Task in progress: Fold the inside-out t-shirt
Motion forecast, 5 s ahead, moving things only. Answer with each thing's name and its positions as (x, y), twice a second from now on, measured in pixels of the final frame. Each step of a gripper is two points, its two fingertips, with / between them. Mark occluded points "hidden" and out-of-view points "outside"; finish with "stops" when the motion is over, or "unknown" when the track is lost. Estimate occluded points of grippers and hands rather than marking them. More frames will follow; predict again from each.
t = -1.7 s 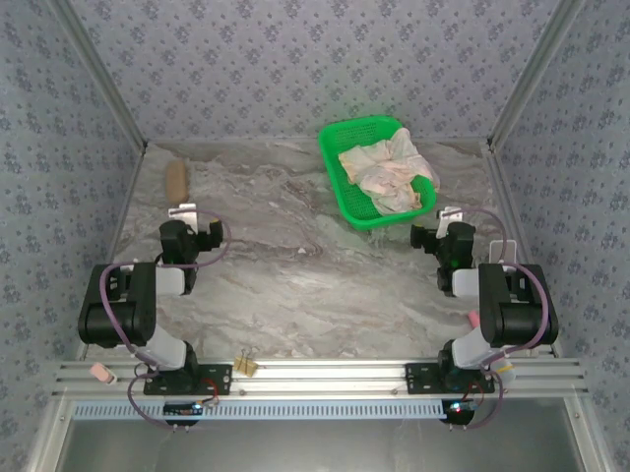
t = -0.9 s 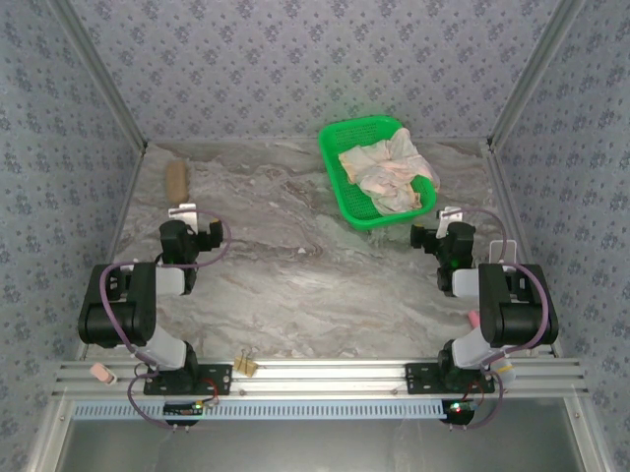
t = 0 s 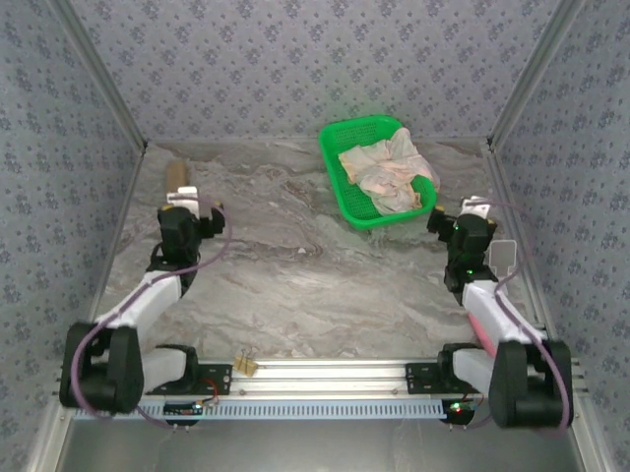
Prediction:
pale pink t-shirt: (389, 172) (389, 172) (389, 172) (361, 185) (313, 207) (266, 230) (258, 234) stops
green plastic basket: (376, 172) (376, 172) (376, 172) (375, 172) (374, 173) (373, 173) (385, 171) (415, 170) (466, 174) (479, 174) (479, 174)
robot's left gripper: (176, 208)/(213, 205) (189, 199)/(222, 188) (189, 216)/(223, 206) (189, 230)/(223, 221) (194, 223)/(225, 210) (188, 239)/(218, 222) (200, 269)/(228, 250) (212, 270)/(240, 254) (215, 265)/(243, 249) (220, 272)/(247, 256) (218, 297)/(244, 278)
robot's right gripper: (442, 210)/(478, 219) (401, 165)/(436, 175) (367, 170)/(395, 184) (377, 143)/(380, 144) (303, 85)/(305, 84) (313, 209)/(338, 203) (331, 208)/(349, 205) (369, 197)/(374, 197) (427, 202)/(432, 201) (425, 204)/(443, 200) (313, 223)/(331, 215)

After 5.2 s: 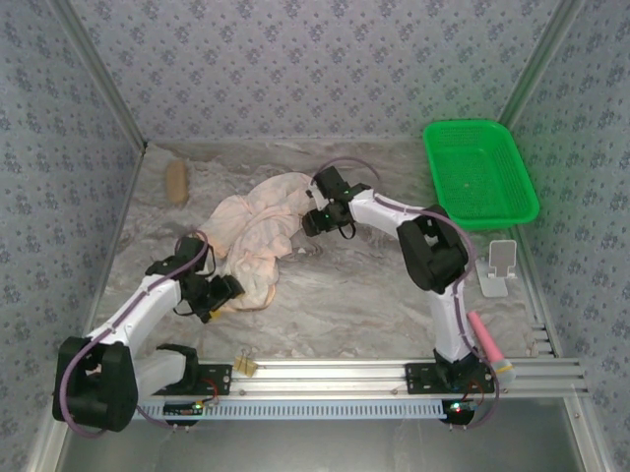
pale pink t-shirt: (260, 234) (269, 215) (288, 184) (299, 179) (311, 174) (317, 184) (319, 192) (319, 192) (315, 195) stops
robot's left gripper: (221, 312)/(240, 296) (215, 244)/(215, 244) (176, 168)/(176, 168) (203, 123)/(203, 123) (208, 112)/(208, 112) (221, 269)/(242, 259) (210, 229)/(232, 214) (229, 218)/(234, 215) (213, 233)/(230, 227) (221, 190)/(240, 182) (234, 195)/(244, 191)
robot's right gripper: (310, 228)/(327, 222) (324, 192)/(324, 191) (412, 128)/(413, 128) (422, 98)/(422, 98) (428, 92)/(428, 92) (383, 274)/(400, 277) (348, 248)/(366, 248) (362, 263)/(363, 263) (363, 300)/(373, 298) (354, 264)/(369, 262) (360, 270)/(367, 269)

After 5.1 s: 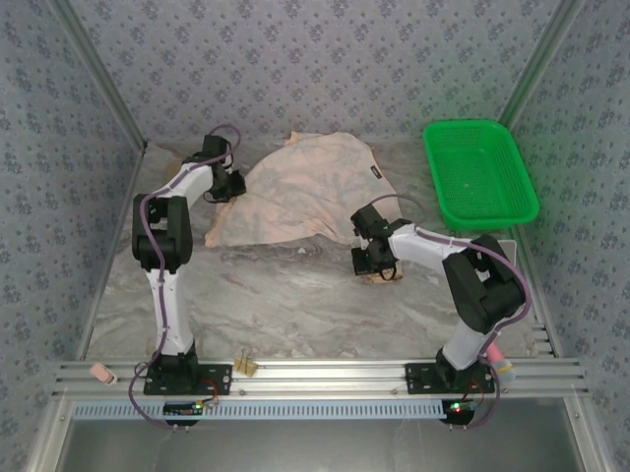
pale pink t-shirt: (312, 198) (300, 198) (308, 231) (313, 251) (320, 247) stops
robot's left gripper: (237, 194)/(241, 192) (232, 184)/(232, 184) (216, 305)/(243, 287) (210, 268)/(236, 252) (227, 240)/(228, 239) (223, 208)/(245, 195) (212, 285)/(232, 271) (213, 286)/(231, 274) (214, 281)/(233, 268) (217, 274)/(232, 262) (222, 250)/(235, 238)
robot's right gripper: (364, 268)/(365, 268) (378, 250)/(378, 250) (370, 274)/(385, 275) (369, 234)/(384, 236) (399, 270)/(400, 270) (392, 283)/(409, 292) (348, 336)/(368, 325) (339, 354)/(341, 329) (346, 337)/(346, 336) (351, 314)/(351, 314) (351, 313)/(351, 313)

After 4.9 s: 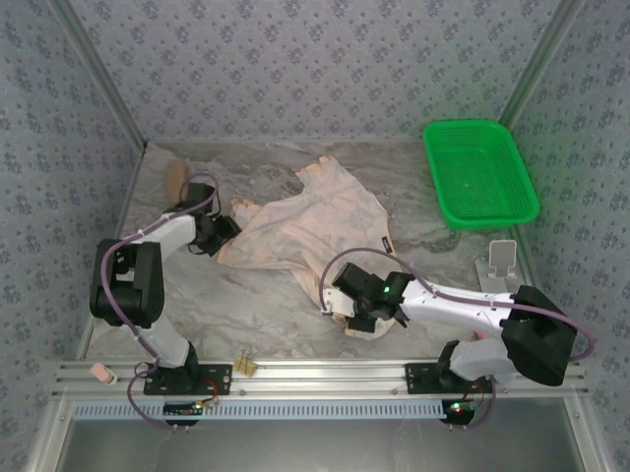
pale pink t-shirt: (325, 245) (321, 247) (321, 247) (317, 223) (313, 200) (330, 169) (323, 161) (317, 154) (333, 110) (324, 187) (325, 207)
robot's left gripper: (222, 246)/(235, 234) (214, 262)/(228, 250) (215, 277)/(225, 268) (219, 254)/(219, 254) (211, 146)/(211, 146) (199, 90)/(199, 90) (152, 71)/(152, 71) (199, 76)/(199, 76) (186, 59)/(186, 59) (202, 259)/(216, 246) (206, 268)/(225, 255)
robot's right gripper: (351, 314)/(351, 313) (353, 313)/(353, 312) (353, 313)/(353, 312) (362, 294)/(362, 294) (402, 158)/(403, 158) (417, 109)/(417, 108) (445, 91)/(445, 91) (432, 54)/(433, 54) (439, 63)/(440, 63) (363, 292)/(366, 276) (368, 271)/(383, 260)

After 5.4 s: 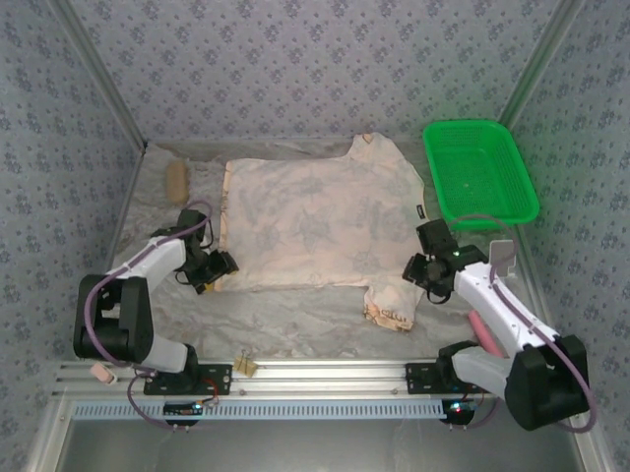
pale pink t-shirt: (326, 223) (331, 227) (333, 228) (333, 231) (333, 233) (333, 236) (334, 239) (336, 242) stops
robot's left gripper: (214, 286)/(233, 274) (225, 303)/(245, 294) (222, 259)/(244, 252) (254, 290)/(276, 288) (353, 310)/(372, 313) (357, 307)/(376, 313) (279, 258)/(301, 259) (286, 281)/(307, 283) (301, 305)/(323, 306) (318, 286)/(335, 301) (354, 327)/(351, 346)
robot's right gripper: (411, 275)/(428, 284) (411, 264)/(429, 275) (379, 209)/(396, 219) (351, 182)/(365, 192) (331, 181)/(345, 190) (315, 183)/(329, 190) (370, 181)/(385, 190) (373, 188)/(375, 189) (367, 163)/(371, 166) (373, 150)/(385, 158) (415, 237)/(429, 247)

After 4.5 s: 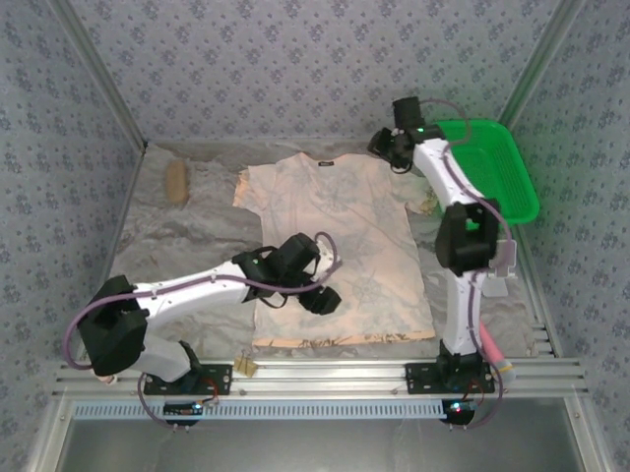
robot's left gripper: (319, 286)/(336, 302) (354, 328)/(351, 346) (347, 333)/(347, 334) (341, 313)/(341, 313) (338, 314)/(338, 314) (340, 312)/(340, 312) (342, 303)/(343, 316) (358, 301)/(359, 309) (359, 311)/(359, 311) (336, 315)/(337, 324) (328, 319)/(329, 331)
robot's right gripper: (374, 150)/(386, 158) (415, 239)/(429, 249) (406, 285)/(421, 293) (374, 281)/(387, 269) (374, 327)/(371, 306) (379, 313)/(379, 313) (381, 313)/(380, 313) (383, 316)/(383, 316) (382, 326)/(381, 305) (363, 341)/(359, 326) (370, 336)/(368, 331)

